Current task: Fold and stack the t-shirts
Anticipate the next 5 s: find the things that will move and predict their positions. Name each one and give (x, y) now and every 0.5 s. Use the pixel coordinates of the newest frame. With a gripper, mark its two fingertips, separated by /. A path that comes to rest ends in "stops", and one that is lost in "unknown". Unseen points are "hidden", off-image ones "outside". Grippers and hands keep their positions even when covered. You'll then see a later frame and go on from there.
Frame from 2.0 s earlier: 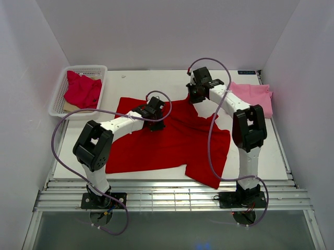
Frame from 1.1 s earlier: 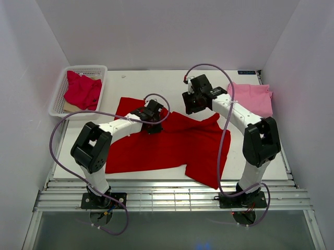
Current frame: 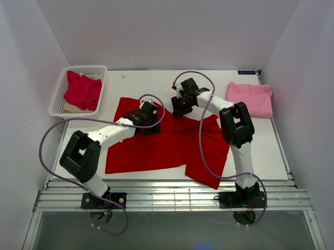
red t-shirt: (168, 142) (168, 140) (169, 138) (169, 135) (170, 134) (170, 134) (170, 133) (170, 130) (168, 126) stops
left gripper: (152, 133)/(154, 133) (144, 127)/(146, 127) (131, 116)/(134, 115) (130, 111)/(133, 110) (129, 110)/(132, 109) (128, 110)/(131, 109) (128, 110)/(130, 109) (130, 104)/(132, 103) (130, 100)/(133, 99) (128, 99)/(131, 98) (115, 121)/(124, 119)
right gripper: (174, 116)/(178, 117) (180, 104)/(182, 105) (188, 84)/(190, 86) (203, 78)/(204, 80) (204, 85)/(206, 87) (201, 94)/(205, 96) (201, 100)/(203, 101) (201, 96)/(203, 97) (202, 91)/(205, 92) (203, 84)/(207, 87) (202, 118)/(210, 119)

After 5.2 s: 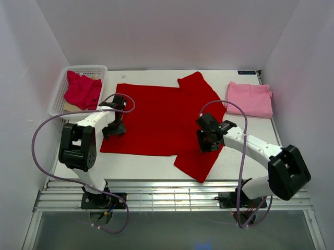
red t-shirt: (167, 124) (167, 124) (167, 124) (169, 120) (170, 119) (171, 119) (171, 119) (171, 119) (171, 120) (170, 117) (169, 114)
left gripper: (107, 139)/(121, 136) (107, 138)/(116, 137) (108, 139)/(112, 138) (109, 139)/(112, 139) (107, 141)/(110, 141) (108, 151)/(114, 149) (111, 157)/(116, 155) (111, 157)/(116, 155) (113, 156)/(115, 156) (112, 149)/(114, 148) (111, 133)/(113, 132)
right gripper: (201, 152)/(212, 151) (201, 145)/(211, 145) (207, 134)/(212, 134) (210, 123)/(213, 124) (212, 123)/(216, 124) (212, 140)/(221, 141) (210, 151)/(223, 152) (210, 161)/(222, 163) (214, 163)/(217, 164) (212, 148)/(215, 148) (209, 128)/(212, 129)

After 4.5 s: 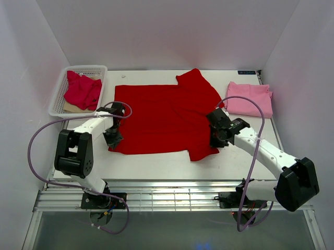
red t-shirt: (170, 117) (168, 114) (168, 113) (168, 113) (167, 113) (167, 113) (167, 113) (168, 111) (169, 107) stops
left gripper: (112, 148)/(114, 148) (111, 132)/(113, 131) (110, 143)/(115, 142) (109, 152)/(117, 150) (109, 156)/(117, 152) (111, 155)/(115, 154) (112, 148)/(114, 148) (112, 137)/(114, 136) (114, 121)/(116, 121) (116, 112)/(118, 112) (111, 128)/(120, 125)
right gripper: (212, 147)/(214, 147) (209, 127)/(212, 128) (208, 117)/(211, 117) (207, 117)/(210, 117) (207, 119)/(210, 119) (208, 119)/(210, 120) (208, 119)/(211, 120) (208, 116)/(211, 117) (209, 105)/(212, 105) (210, 106)/(212, 107) (210, 111)/(213, 112)

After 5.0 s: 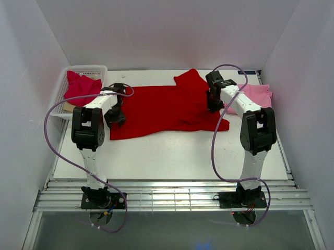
left gripper: (110, 129)/(121, 126) (114, 127)/(118, 126) (114, 127)/(116, 126) (112, 113)/(114, 112) (112, 108)/(115, 108) (114, 106)/(116, 105) (116, 108)/(118, 107) (150, 102)/(155, 102) (167, 126)/(174, 126) (170, 127)/(174, 127) (171, 127)/(174, 127)
right gripper: (210, 111)/(213, 112) (210, 112)/(213, 113) (210, 113)/(213, 113) (210, 113)/(213, 113) (211, 109)/(214, 109) (211, 109)/(214, 110) (211, 110)/(214, 110) (212, 102)/(219, 103) (199, 117)/(208, 117) (193, 117)/(202, 118) (193, 119)/(200, 119)

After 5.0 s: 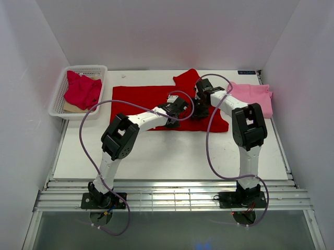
left gripper: (171, 127)/(174, 127) (171, 127)/(174, 127) (171, 127)/(174, 127) (169, 129)/(172, 129) (167, 131)/(170, 131) (166, 132)/(169, 132) (175, 126)/(178, 126) (154, 126)/(157, 126) (131, 126)/(134, 126) (118, 128)/(121, 127) (113, 130)/(116, 130)
right gripper: (193, 119)/(200, 119) (191, 119)/(198, 119) (192, 121)/(196, 122) (193, 117)/(195, 117) (193, 110)/(195, 111) (190, 105)/(195, 106) (197, 108)/(203, 109) (203, 118)/(210, 119) (210, 128)/(216, 129) (215, 132)/(221, 133) (220, 131)/(224, 131)

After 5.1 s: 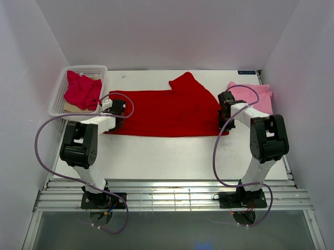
red t-shirt: (169, 109) (168, 115) (168, 121) (168, 121) (168, 121) (171, 122) (174, 123) stops
left gripper: (113, 131)/(115, 130) (109, 141)/(111, 141) (108, 142)/(110, 141) (115, 111)/(118, 110) (113, 119)/(123, 116) (112, 118)/(121, 116) (112, 115)/(120, 114) (113, 110)/(120, 109) (116, 105)/(122, 104) stops
right gripper: (221, 131)/(224, 131) (223, 135)/(226, 135) (229, 140)/(231, 140) (217, 101)/(222, 101) (209, 113)/(213, 113) (213, 118)/(217, 118) (216, 119)/(221, 120) (214, 112)/(221, 113) (207, 101)/(213, 102) (203, 96)/(210, 97) (202, 91)/(209, 92)

